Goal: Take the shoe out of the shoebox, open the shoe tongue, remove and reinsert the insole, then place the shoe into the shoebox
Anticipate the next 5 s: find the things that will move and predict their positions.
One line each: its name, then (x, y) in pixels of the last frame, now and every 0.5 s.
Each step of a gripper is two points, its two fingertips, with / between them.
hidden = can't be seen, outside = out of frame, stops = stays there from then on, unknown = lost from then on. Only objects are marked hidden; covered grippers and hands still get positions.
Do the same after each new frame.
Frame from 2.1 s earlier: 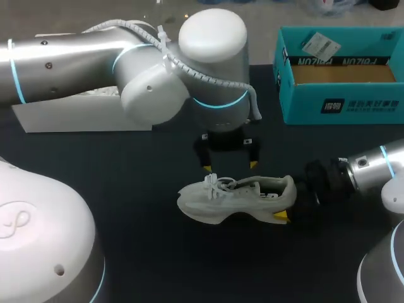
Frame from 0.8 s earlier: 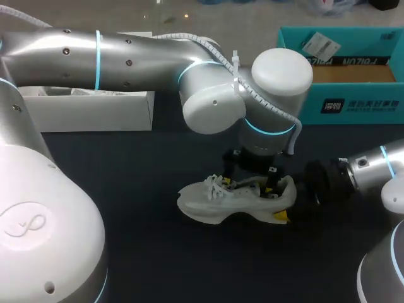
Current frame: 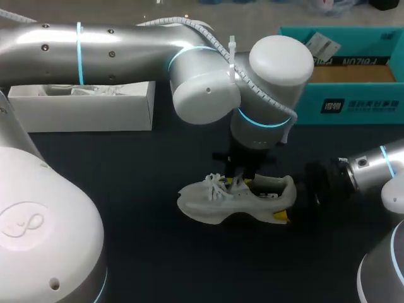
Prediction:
robot's left gripper: (232, 181)/(242, 181) (232, 176)/(234, 175) (206, 173)/(207, 173) (184, 191)/(186, 190) (190, 195)/(205, 189) (185, 178)/(218, 169) (188, 162)/(222, 166) (193, 158)/(220, 168) (213, 148)/(227, 161) (221, 156)/(221, 156) (241, 172)/(241, 173)

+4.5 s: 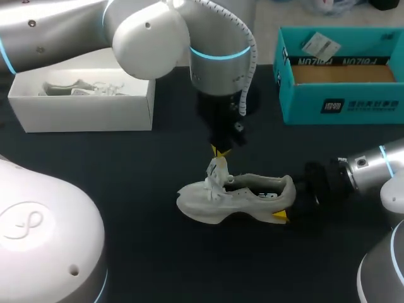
robot's left gripper: (221, 156)/(221, 156) (241, 172)/(241, 173) (250, 184)/(250, 184) (258, 185)/(258, 186) (266, 196)/(266, 196) (251, 205)/(251, 205) (247, 207)/(248, 214) (248, 204)/(249, 211) (248, 207)/(249, 209) (247, 205)/(247, 205) (248, 199)/(249, 199)

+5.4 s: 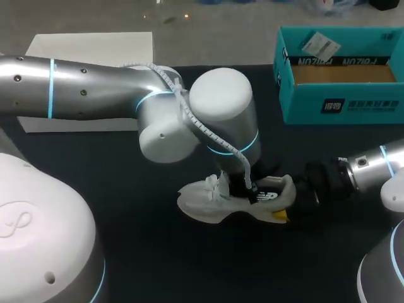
blue and black insole: (239, 199) (239, 199) (239, 199) (239, 199) hidden hidden (239, 196) (239, 191) (251, 186) (254, 188) (257, 189)
robot's left gripper: (248, 195)/(248, 195) (248, 199)/(248, 199) (252, 201)/(254, 210) (251, 200)/(253, 209) (253, 202)/(253, 204) (251, 201)/(251, 202) (244, 191)/(244, 192) (246, 184)/(246, 184) (261, 178)/(261, 178) (255, 178)/(262, 197) (257, 186)/(260, 193)

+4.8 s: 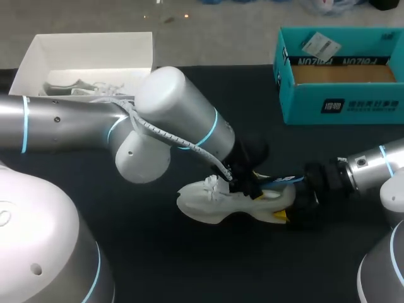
blue and black insole: (255, 190) (259, 187) (262, 182) (268, 170) (268, 166) (267, 165) (269, 162) (271, 159) (273, 157) (265, 161) (259, 168)
robot's left gripper: (255, 182)/(262, 196) (262, 186)/(263, 188) (267, 182)/(268, 184) (276, 158)/(277, 160) (273, 154)/(274, 156) (273, 154)/(274, 156) (277, 151)/(277, 153) (288, 146)/(289, 147) (272, 148)/(272, 148) (259, 151)/(259, 152) (255, 160)/(255, 161)

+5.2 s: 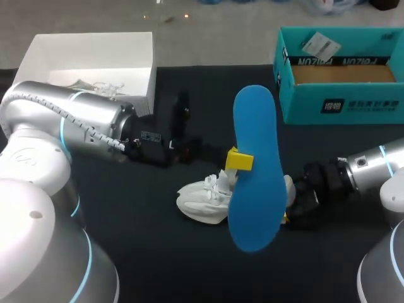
robot's right gripper: (274, 216)/(270, 192) (274, 216)/(270, 192) (280, 216)/(276, 189) (283, 207)/(281, 180) (283, 208)/(283, 180) (279, 201)/(279, 172) (280, 197)/(279, 168) (278, 197)/(277, 168) (273, 192)/(273, 163) (260, 185)/(259, 157) (254, 185)/(254, 176)

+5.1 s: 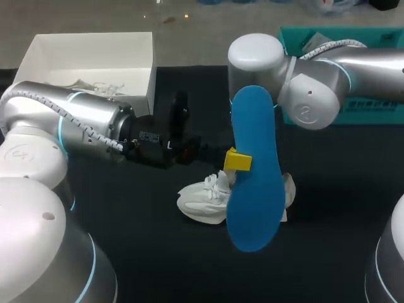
white sneaker: (236, 199) (237, 177) (235, 164) (234, 162) (235, 166) (235, 172) (231, 177) stops
blue and black insole: (256, 171) (256, 171) (256, 171) (256, 171) (256, 171) (256, 171) (256, 171) (256, 171) (256, 171) (242, 151) (229, 130)
robot's left gripper: (250, 162)/(250, 163) (250, 162)/(250, 163) (250, 162)/(250, 163) (250, 162)/(250, 163) (250, 162)/(250, 163) (250, 162)/(250, 163) (250, 162)/(250, 163) (250, 162)/(250, 163) (250, 162)/(250, 163) (250, 162)/(250, 163) (224, 131)/(224, 132)
robot's right gripper: (253, 183)/(253, 178) (256, 176)/(256, 175) (255, 171)/(256, 171) (247, 168)/(248, 168) (244, 171)/(246, 172) (244, 174)/(245, 174) (241, 181)/(242, 181) (237, 162)/(255, 168) (254, 141)/(272, 153) (280, 109)/(287, 133) (295, 101)/(296, 128)

